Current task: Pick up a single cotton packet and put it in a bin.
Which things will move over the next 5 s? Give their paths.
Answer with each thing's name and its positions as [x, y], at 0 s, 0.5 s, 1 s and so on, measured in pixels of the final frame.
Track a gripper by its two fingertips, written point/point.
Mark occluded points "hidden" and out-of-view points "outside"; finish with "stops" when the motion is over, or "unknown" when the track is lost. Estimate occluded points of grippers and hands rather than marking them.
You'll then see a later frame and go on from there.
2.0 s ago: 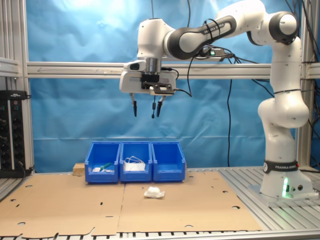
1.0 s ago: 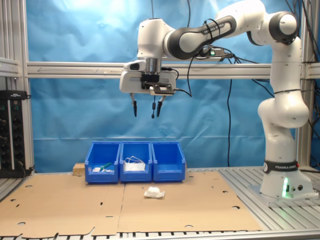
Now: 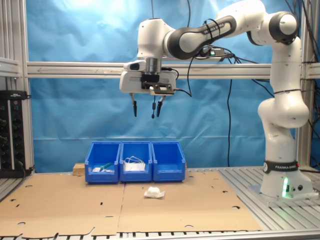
gripper: [136, 117]/[157, 117] [136, 117]/[157, 117] [136, 117]/[157, 117] [136, 117]/[157, 117] [136, 117]/[157, 117] [136, 117]/[157, 117] [136, 117]/[157, 117] [136, 117]/[157, 117] [140, 124]/[161, 123] [145, 131]/[165, 129] [150, 140]/[169, 138]

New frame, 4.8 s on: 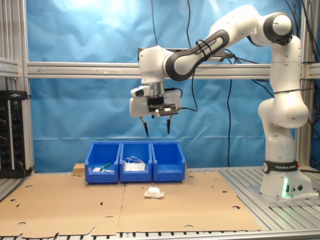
gripper: [148, 136]/[168, 133] [150, 147]/[169, 144] [147, 163]/[166, 160] [147, 175]/[166, 172] [146, 181]/[165, 180] [145, 189]/[164, 188] [142, 193]/[161, 192] stops

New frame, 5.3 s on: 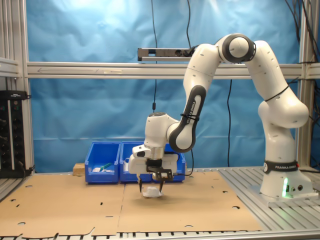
white cotton packet: [153, 193] [153, 193] [152, 193] [151, 192] [151, 192] [152, 175] [152, 157] [158, 146] [165, 141] stops
gripper: [141, 192]/[160, 191] [141, 192]/[160, 191] [142, 191]/[159, 191] [149, 191]/[152, 191] [149, 191]/[151, 191] [148, 179]/[150, 179] [149, 156]/[152, 156] [155, 144]/[158, 144] [163, 140]/[165, 140] [165, 138]/[167, 138] [165, 138]/[167, 138]

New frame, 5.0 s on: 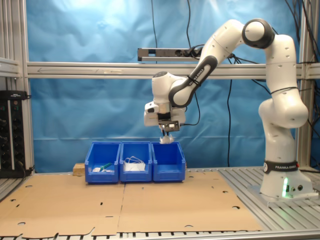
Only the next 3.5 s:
white cotton packet: [166, 140] [167, 139] [167, 139] [166, 157] [165, 168] stops
gripper: [165, 138]/[167, 138] [165, 138]/[167, 137] [166, 137]/[168, 137] [163, 138]/[170, 137] [159, 139]/[174, 136] stops

